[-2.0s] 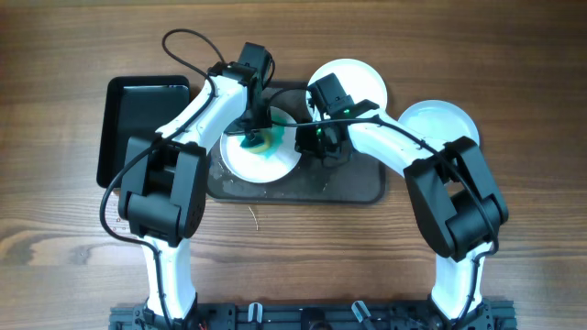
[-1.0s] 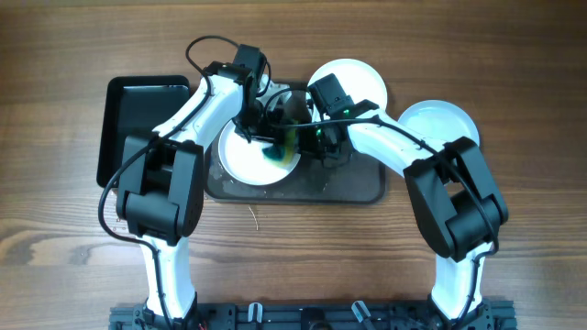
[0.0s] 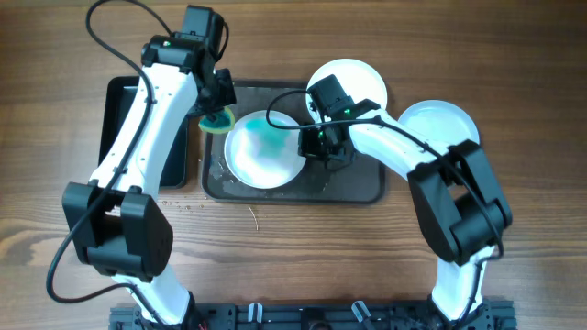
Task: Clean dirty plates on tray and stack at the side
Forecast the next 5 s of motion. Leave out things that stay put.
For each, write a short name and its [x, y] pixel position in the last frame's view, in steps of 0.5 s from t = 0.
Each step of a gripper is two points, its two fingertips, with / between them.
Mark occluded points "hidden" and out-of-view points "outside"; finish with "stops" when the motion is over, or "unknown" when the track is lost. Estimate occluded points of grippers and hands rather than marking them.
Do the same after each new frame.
white plate: [265, 149] [281, 137] [306, 107] [311, 107] [312, 115] [339, 121] [407, 126] [436, 137] stops
robot's right gripper: [305, 152]/[305, 152] [329, 131]/[329, 131] [349, 111]/[349, 111] [336, 101]/[337, 101] [339, 128]/[339, 128] [409, 105]/[410, 105] [500, 137]/[500, 137] [475, 148]/[485, 156] [423, 71]/[440, 77] [379, 93]/[393, 95] [385, 92]/[389, 93]

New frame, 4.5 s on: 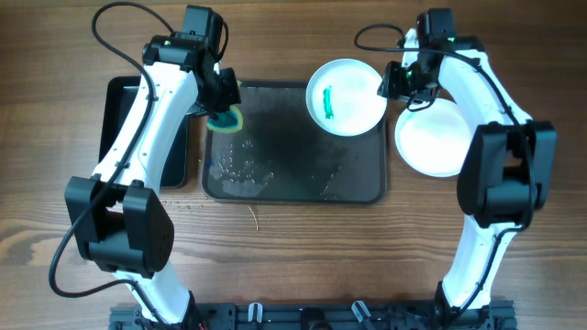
green and yellow sponge: [225, 118] [225, 118] [225, 118] [225, 118] [225, 118] [225, 118] [225, 119] [226, 118] [227, 116] [235, 123] [252, 140]
white plate: [347, 97] [347, 97] [347, 97] [336, 110] [299, 135] [282, 149] stops
robot's left gripper: [223, 105]/[223, 105] [223, 105]/[223, 105] [223, 105]/[223, 105] [223, 105]/[223, 105] [223, 105]/[223, 105] [223, 105]/[223, 105] [223, 106]/[223, 106] [223, 106]/[223, 106] [223, 106]/[223, 106] [228, 103]/[228, 103] [254, 132]/[254, 132]
robot's right gripper: [379, 93]/[393, 95] [385, 92]/[389, 93] [385, 92]/[388, 92] [377, 108]/[377, 108] [336, 138]/[336, 138] [320, 149]/[323, 149] [314, 140]/[325, 141] [312, 134]/[324, 135] [312, 147]/[326, 148] [317, 152]/[317, 153] [317, 153]/[317, 153]

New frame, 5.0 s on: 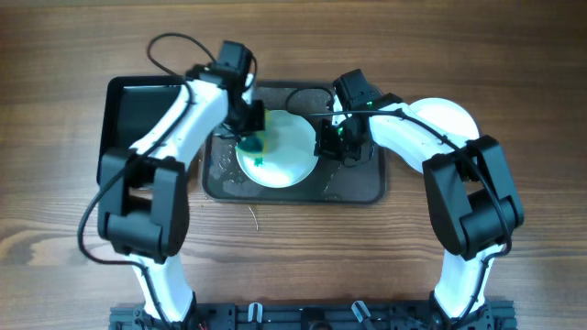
green and yellow sponge: [252, 140] [263, 152] [277, 159] [259, 148] [273, 145] [264, 153] [286, 140] [287, 144] [280, 154] [281, 151] [282, 149]
robot's left gripper: [254, 132]/[254, 132] [267, 145]/[267, 145] [276, 155]/[276, 155] [252, 135]/[252, 135] [285, 137]/[285, 137] [256, 145]/[256, 145] [295, 135]/[295, 135] [239, 143]/[239, 143] [282, 150]/[283, 150] [256, 141]/[256, 141] [275, 149]/[275, 149]

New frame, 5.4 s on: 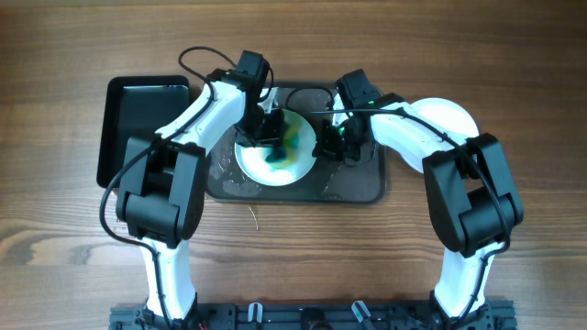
green and yellow sponge: [283, 147] [241, 147] [219, 121] [222, 117] [222, 117] [222, 117] [222, 117] [222, 117] [218, 118] [176, 120] [137, 130]
white plate: [275, 148] [275, 148] [304, 139] [323, 126] [325, 122] [327, 119] [353, 112] [414, 120] [441, 134] stops
robot's left gripper: [275, 144]/[275, 144] [237, 135]/[237, 135] [216, 108]/[216, 108] [218, 105]/[218, 105] [218, 105]/[218, 105] [218, 105]/[218, 105] [218, 105]/[218, 105] [218, 105]/[218, 105] [218, 105]/[218, 105] [161, 105]/[162, 105] [134, 121]/[138, 119]
robot's right gripper: [315, 154]/[315, 154] [314, 154]/[314, 154] [346, 141]/[347, 141] [366, 122]/[366, 122] [366, 98]/[366, 98] [359, 95]/[359, 95] [384, 106]/[384, 106] [485, 129]/[485, 129] [472, 138]/[492, 153] [411, 110]/[445, 122] [396, 114]/[431, 123]

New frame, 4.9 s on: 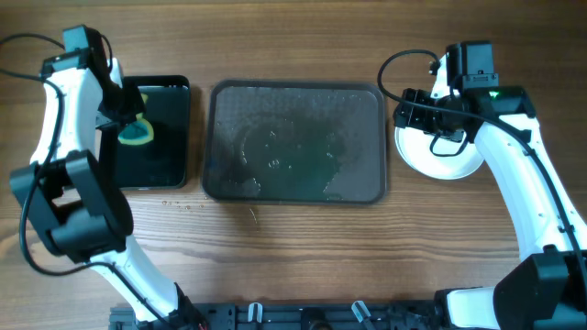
robot's left gripper: [133, 118]/[133, 118] [117, 131]/[159, 119] [107, 104]/[155, 94] stops
robot's right gripper: [396, 114]/[431, 123] [398, 118]/[433, 127] [439, 143]/[444, 145] [438, 184]/[438, 184] [438, 163]/[438, 163] [429, 125]/[462, 136] [447, 115]/[496, 134] [443, 118]/[506, 108] [404, 169]/[459, 149] [397, 178]/[447, 161] [396, 179]/[446, 163]

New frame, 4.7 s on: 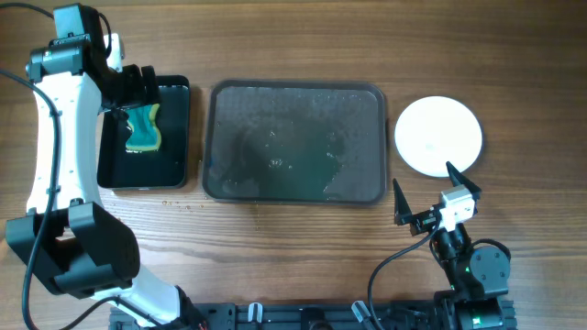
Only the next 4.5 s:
robot's left gripper: [108, 105]/[156, 95] [108, 105]/[156, 95] [104, 102]/[153, 91] [68, 73]/[137, 69] [126, 145]/[184, 149] [149, 171]/[201, 175] [152, 171]/[203, 175] stops

